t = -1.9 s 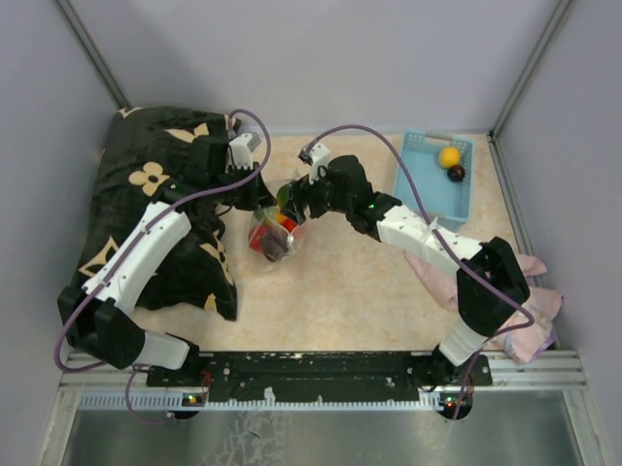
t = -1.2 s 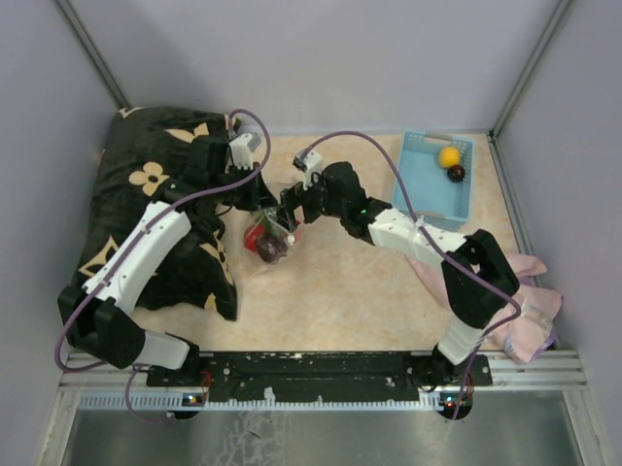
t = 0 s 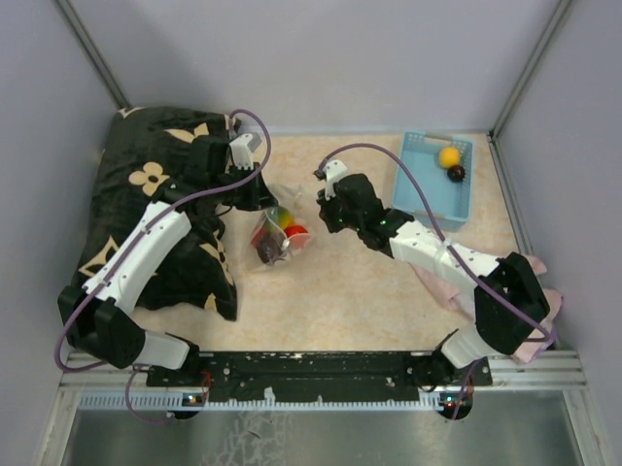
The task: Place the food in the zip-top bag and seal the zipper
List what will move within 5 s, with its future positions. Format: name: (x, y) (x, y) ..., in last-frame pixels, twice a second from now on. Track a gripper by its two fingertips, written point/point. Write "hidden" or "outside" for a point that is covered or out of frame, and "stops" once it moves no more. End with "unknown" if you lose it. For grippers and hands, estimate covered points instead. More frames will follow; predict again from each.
clear zip-top bag: (281, 225) (299, 214) stops
green-orange mango: (281, 218) (292, 212) (292, 212) (289, 215) stops
red tomato: (296, 236) (314, 223) (316, 225) (311, 227) stops
robot's right gripper: (320, 214)/(321, 213) (330, 188)/(331, 188) (326, 194)/(330, 192) (317, 197)/(334, 186) (370, 162)/(397, 155) (409, 154)/(438, 152) (427, 159)/(456, 160) (435, 147)/(462, 148) (432, 158)/(457, 158) (434, 158)/(453, 158) (439, 150)/(459, 150)

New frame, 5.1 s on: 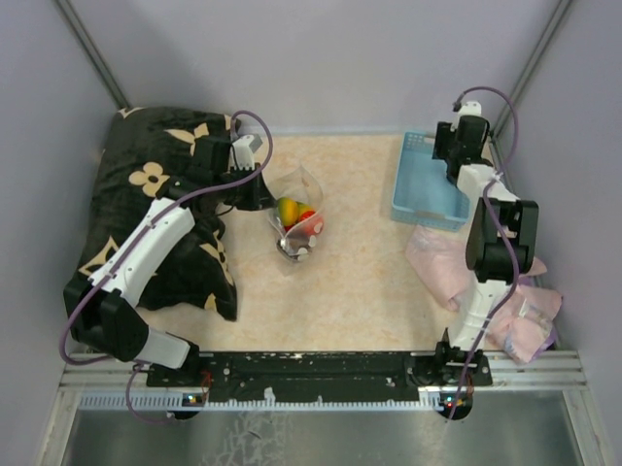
round yellow-orange fruit: hidden hidden hidden (351, 181) (334, 192) (316, 203) (308, 210) (310, 214) stops
red tomato: (310, 222) (310, 225) (309, 227) (309, 228) (309, 230) (308, 231) stops
robot's right gripper: (440, 147)/(461, 148) (426, 152)/(447, 153) (390, 158)/(413, 154) (334, 188)/(353, 175) (296, 210)/(310, 190) (289, 208)/(302, 189) (292, 203)/(312, 178) (299, 189)/(322, 164) (364, 171)/(394, 156) (416, 173)/(445, 168) (435, 181)/(460, 181)

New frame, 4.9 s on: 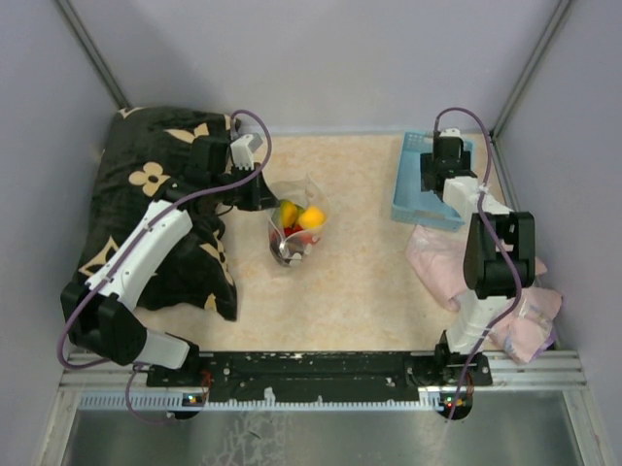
small dark plum: hidden hidden hidden hidden hidden hidden hidden (363, 192) (319, 205) hidden (291, 226)
robot's right gripper: (433, 184)/(459, 183) (439, 163)/(462, 162) (442, 173)/(464, 173) (435, 178)/(455, 178) (437, 183)/(452, 184) (435, 184)/(450, 187) (414, 167)/(431, 168) (362, 187)/(379, 183) (311, 205)/(325, 196) (288, 205)/(305, 194) (288, 203)/(310, 189)

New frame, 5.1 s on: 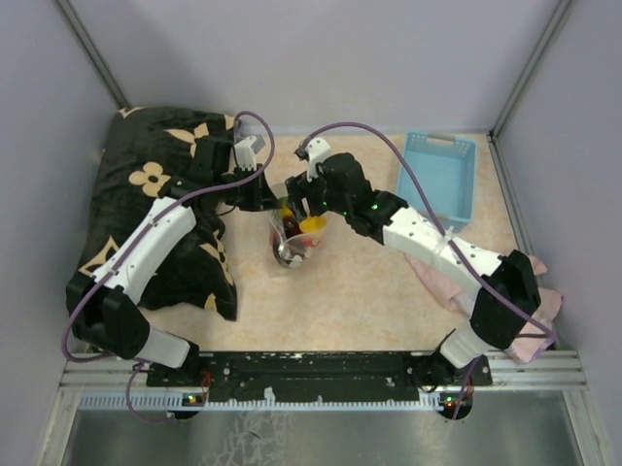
clear zip-top bag: (296, 223) (296, 223) (299, 218) (302, 201) (298, 211) (294, 219) (292, 220) (290, 221) (291, 221) stops
round yellow-orange fruit: (312, 225) (312, 225) (308, 222) (298, 228) (300, 235) (300, 240) (296, 239) (292, 239) (296, 236) (304, 230) (310, 232)
green-orange mango: (289, 209) (289, 209) (292, 205) (298, 196) (295, 204) (291, 210) (288, 211) (285, 211) (279, 212) (273, 216) (275, 222)
red tomato: (307, 238) (307, 238) (311, 230) (314, 209) (306, 217) (299, 222) (294, 223) (290, 224) (292, 223) (298, 220) (304, 223)
robot's right gripper: (287, 203)/(309, 189) (313, 197)/(333, 187) (327, 202)/(328, 202) (309, 172)/(309, 172) (306, 188)/(321, 179) (307, 224)/(323, 213) (289, 257)/(306, 241) (271, 255)/(289, 240) (273, 249)/(291, 238) (301, 226)/(301, 226) (311, 226)/(311, 226)

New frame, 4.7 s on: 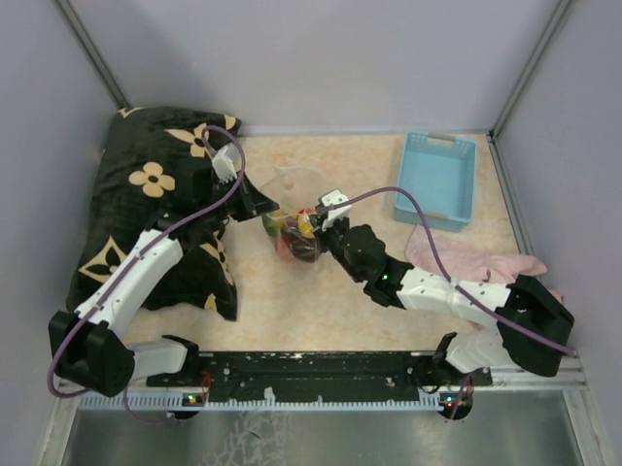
clear zip-top bag: (294, 216) (296, 223) (296, 229) (294, 230) (299, 227) (308, 230) (311, 229) stops
round yellow-orange fruit: (309, 225) (310, 235) (310, 243) (308, 245) (315, 244) (325, 246) (327, 246) (328, 244) (333, 241) stops
green-orange mango: (275, 222) (276, 222) (276, 221) (276, 221) (281, 225) (287, 235) (291, 235) (294, 233) (297, 235) (294, 237) (290, 240)
red tomato: (305, 217) (304, 225) (303, 231) (304, 234) (308, 231) (314, 230) (317, 228) (320, 226) (321, 224) (319, 224) (316, 225)
robot's left gripper: (277, 205)/(277, 205) (278, 215)/(278, 215) (278, 215)/(278, 215) (276, 215)/(276, 215) (263, 205)/(275, 202) (265, 209)/(281, 207) (259, 211)/(275, 226) (270, 203)/(278, 225) (261, 193)/(268, 218) (278, 205)/(280, 225) (283, 219)/(283, 219)
robot's right gripper: (310, 215)/(310, 215) (313, 233)/(313, 233) (316, 226)/(333, 217) (317, 212)/(328, 209) (313, 184)/(313, 183) (308, 189)/(308, 189) (309, 189)/(309, 189) (305, 194)/(305, 193) (308, 195)/(308, 194) (306, 198)/(306, 198) (307, 200)/(308, 196)

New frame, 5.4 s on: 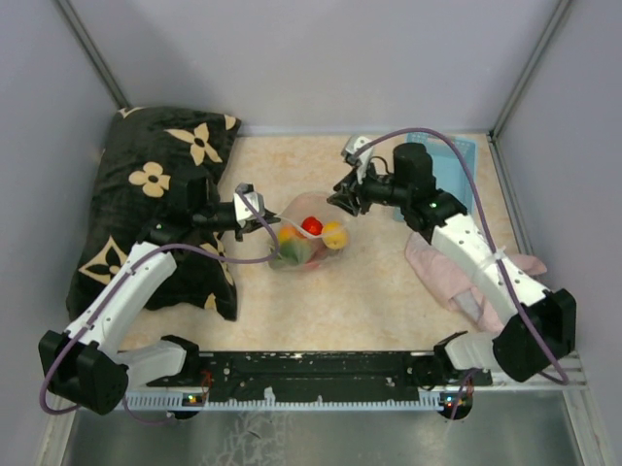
clear zip-top bag: (310, 232) (310, 232) (309, 232) (308, 232) (307, 231) (308, 231) (312, 229) (318, 227) (323, 231) (326, 237) (326, 241)
round yellow-orange fruit: (334, 235) (333, 235) (330, 236) (329, 236) (329, 237) (330, 237) (333, 238) (338, 232) (344, 230) stops
green-orange mango: (295, 250) (294, 248) (291, 244) (290, 244) (289, 244) (290, 244) (294, 243) (298, 236) (303, 237) stops
red tomato: (312, 227) (312, 226) (311, 225) (310, 224) (309, 224) (310, 225) (314, 226) (322, 226) (324, 228) stops
robot's left gripper: (281, 219)/(281, 219) (278, 216)/(278, 216) (275, 213)/(275, 213) (274, 212)/(274, 212) (274, 212)/(274, 212) (274, 213)/(274, 213) (270, 200)/(273, 208) (278, 188)/(287, 208) (343, 193)/(345, 217) (370, 212)/(368, 226) (372, 223)/(371, 229)
robot's right gripper: (328, 198)/(334, 188) (365, 215)/(374, 200) (368, 231)/(378, 212) (370, 235)/(380, 216) (357, 242)/(362, 225) (355, 232)/(356, 228) (357, 223)/(357, 223) (361, 221)/(361, 221) (362, 222)/(362, 222) stops

